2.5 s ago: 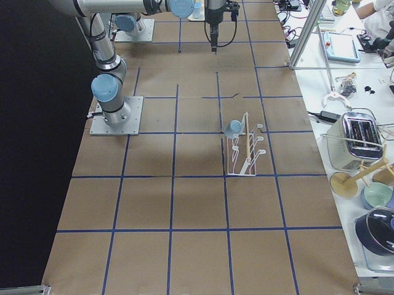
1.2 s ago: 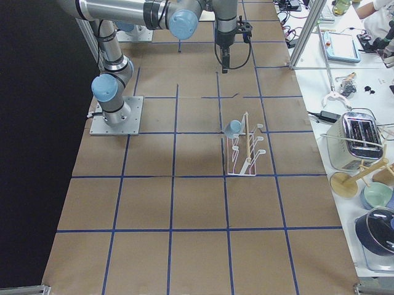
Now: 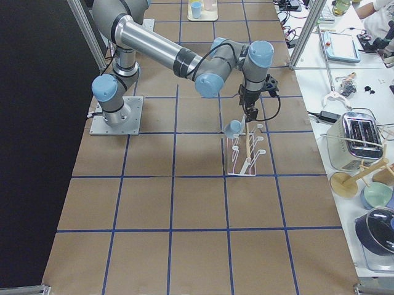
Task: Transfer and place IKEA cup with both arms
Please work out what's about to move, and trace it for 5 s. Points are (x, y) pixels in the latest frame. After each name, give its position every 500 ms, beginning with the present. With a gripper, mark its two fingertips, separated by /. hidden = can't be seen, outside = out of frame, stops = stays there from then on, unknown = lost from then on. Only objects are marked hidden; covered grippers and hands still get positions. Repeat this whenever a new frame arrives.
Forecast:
light blue cup: (233, 128) (233, 128) (233, 128) (233, 128) (233, 128) (233, 128) (233, 128) (233, 128) (235, 125) (236, 119) (235, 113)
black two-finger gripper: (250, 122)/(249, 117) (245, 126)/(244, 121) (241, 130)/(240, 125) (238, 133)/(236, 127) (237, 133)/(236, 128) (237, 133)/(236, 128) (238, 133)/(236, 128) (238, 132)/(237, 127) (240, 128)/(239, 123) (240, 121)/(239, 116) (236, 106)/(235, 101)

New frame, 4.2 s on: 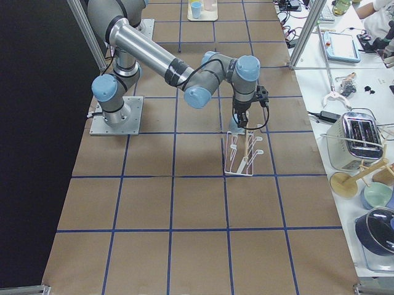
light blue cup: (236, 124) (235, 116) hidden hidden hidden hidden hidden hidden hidden hidden hidden
black two-finger gripper: (241, 127)/(240, 122) (239, 117)/(238, 113) (233, 91)/(232, 87) (225, 57)/(223, 54) (217, 22)/(215, 20) (213, 8)/(211, 7) stops

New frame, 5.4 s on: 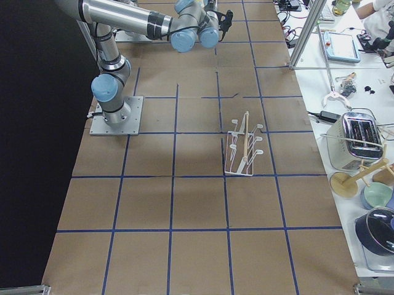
black two-finger gripper: (211, 7)/(209, 6) (211, 7)/(209, 5) (213, 23)/(212, 20) (214, 39)/(214, 35) (215, 50)/(215, 46) (215, 50)/(215, 46) (215, 52)/(215, 48) stops

